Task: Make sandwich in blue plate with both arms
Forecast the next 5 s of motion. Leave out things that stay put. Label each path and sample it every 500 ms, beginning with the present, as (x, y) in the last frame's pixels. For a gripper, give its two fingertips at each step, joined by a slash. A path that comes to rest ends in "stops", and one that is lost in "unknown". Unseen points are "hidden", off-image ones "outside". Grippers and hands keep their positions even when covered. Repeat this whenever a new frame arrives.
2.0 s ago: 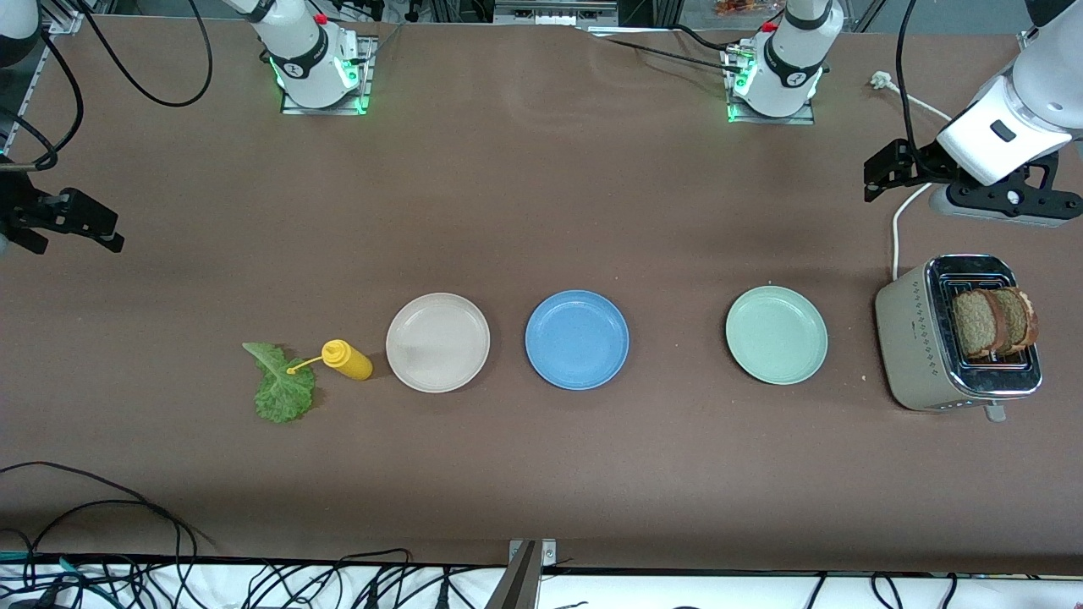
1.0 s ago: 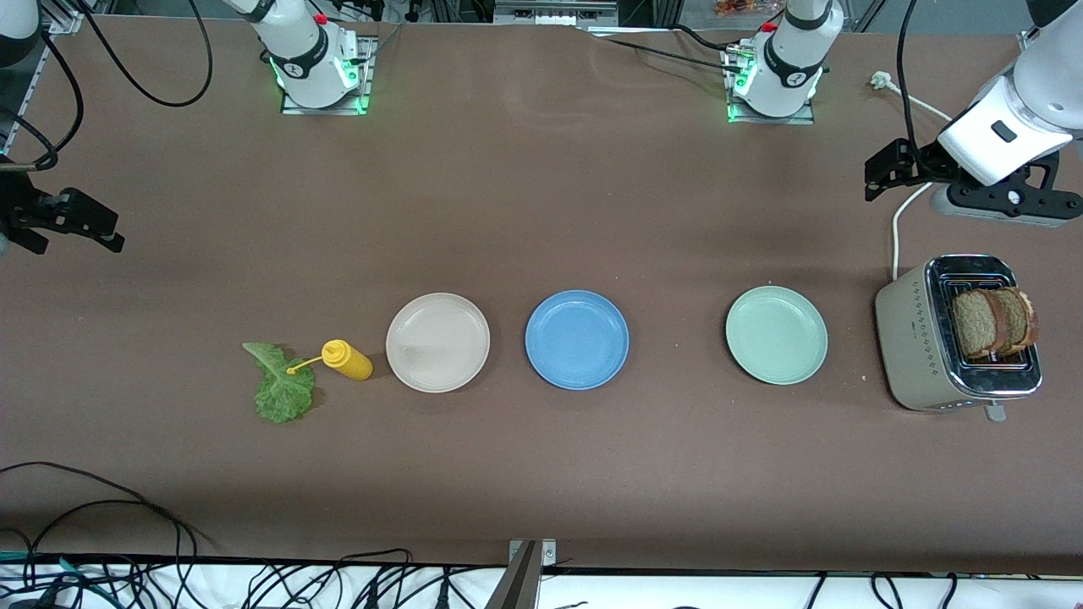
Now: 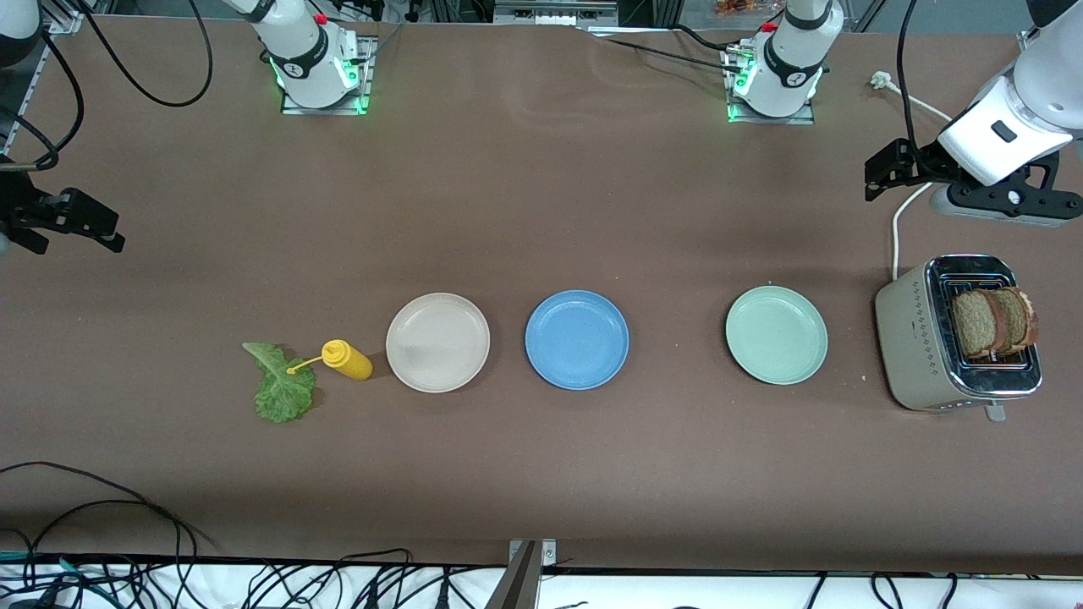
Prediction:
robot's left gripper: (870, 194)/(938, 203) (870, 194)/(939, 203) (870, 194)/(939, 203) (870, 194)/(939, 203) (870, 194)/(939, 203) (870, 194)/(939, 203) (870, 194)/(939, 203) (887, 207)/(954, 212) (939, 248)/(1001, 253) (961, 292)/(1015, 295) (971, 311)/(1025, 313)

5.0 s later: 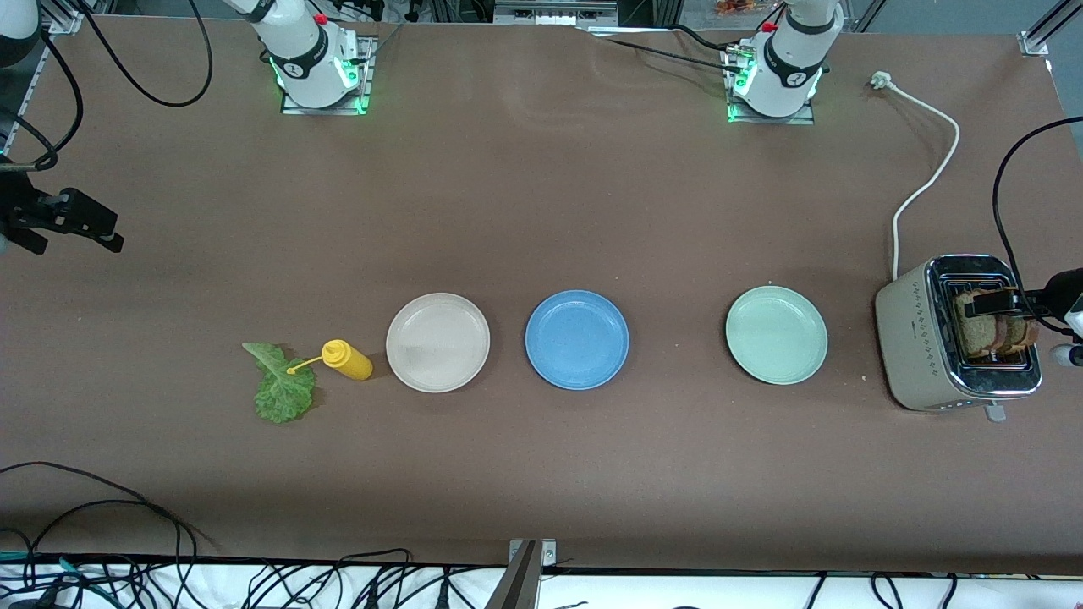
bread slice: (975, 325) (975, 325) (971, 325) (974, 323) (982, 320) (991, 306) (902, 306) (729, 286) (642, 298) (567, 313) (573, 328)
robot's left gripper: (970, 311)/(1025, 313) (963, 313)/(1011, 314) (974, 314)/(986, 314) (978, 314)/(985, 314) (997, 310)/(1003, 310) (1027, 285)/(1034, 286) (942, 280)/(948, 282) (772, 270)/(776, 272) (627, 288)/(631, 289) (587, 306)/(590, 306) (598, 319)/(601, 320)

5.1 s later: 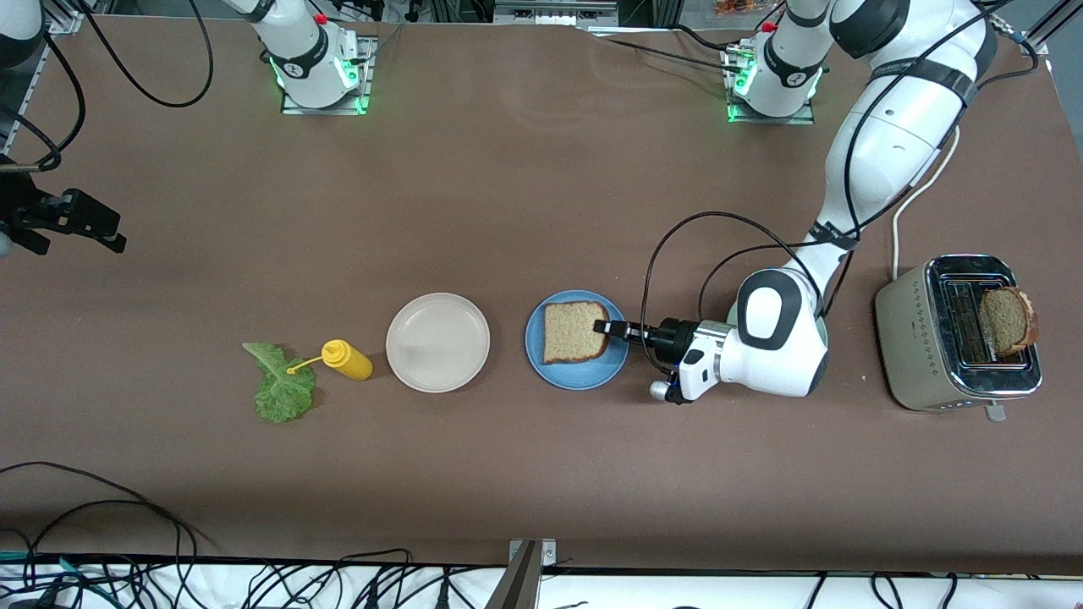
robot's left gripper: (597, 324)/(599, 324) (595, 331)/(603, 335) (613, 335)/(632, 351) (658, 341)/(684, 365) (731, 321)/(774, 352) (808, 265)/(870, 294) (842, 240)/(910, 264) (849, 237)/(914, 258) (835, 195)/(902, 218) (845, 210)/(914, 232) (857, 207)/(931, 227)
robot's right gripper: (49, 248)/(119, 246) (49, 248)/(119, 246) (49, 248)/(119, 246) (49, 248)/(119, 246) (50, 248)/(120, 246) (50, 248)/(120, 246) (50, 246)/(120, 245) (54, 244)/(124, 242) (76, 253)/(140, 253) (101, 257)/(159, 259) (144, 292)/(197, 292)

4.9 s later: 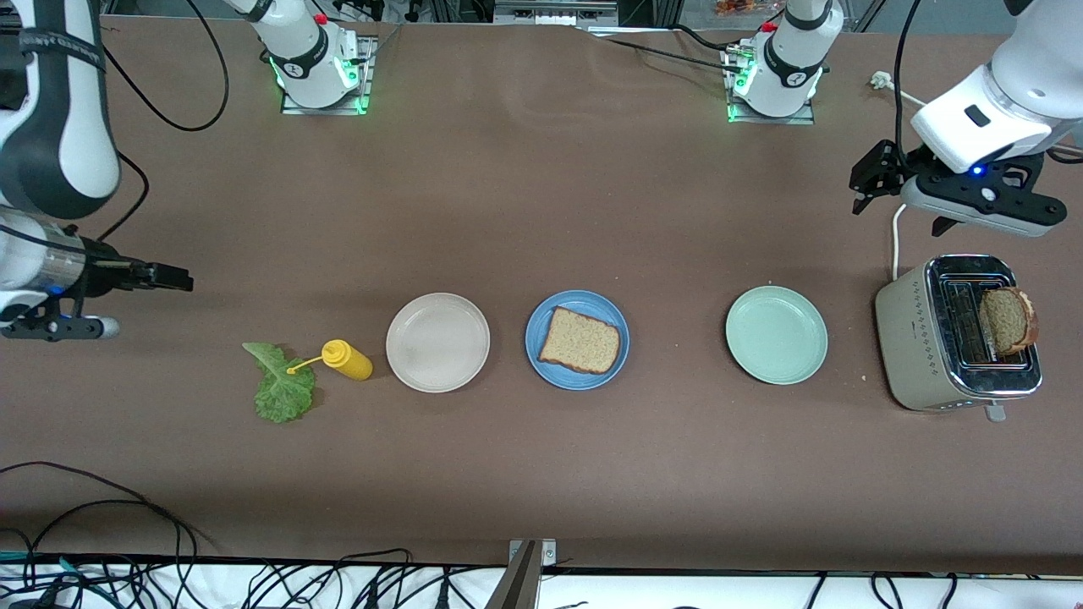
green lettuce leaf: (281, 384) (281, 384) (281, 384) (281, 384) (282, 387) (280, 397) (267, 402) (244, 390) (238, 370) (254, 364) (317, 362)
robot's right gripper: (132, 282)/(186, 282) (188, 311)/(237, 315) (232, 337)/(277, 342) (249, 348)/(292, 354) (260, 355)/(291, 359) (275, 364)/(278, 365) (268, 369)/(271, 370) (237, 349)/(240, 350) (222, 326)/(226, 326) (246, 321)/(250, 322) (287, 317)/(291, 317)

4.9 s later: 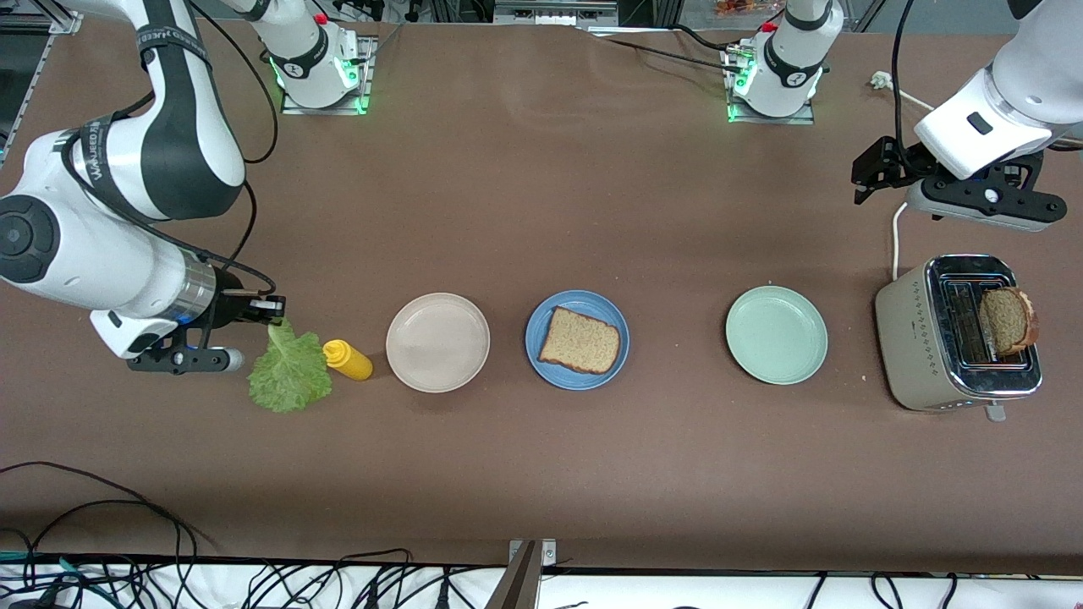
green lettuce leaf: (289, 367) (388, 348) (486, 334) (552, 328) (575, 328) (574, 345) stops
robot's right gripper: (272, 319)/(276, 319) (370, 298)/(374, 298) (476, 281)/(480, 281) (552, 279)/(556, 280) (576, 284)/(579, 285) (574, 309)/(577, 310) (571, 312)/(584, 315) (549, 312)/(594, 316) (521, 296)/(571, 292) (412, 321)/(460, 294) (323, 325)/(363, 283)

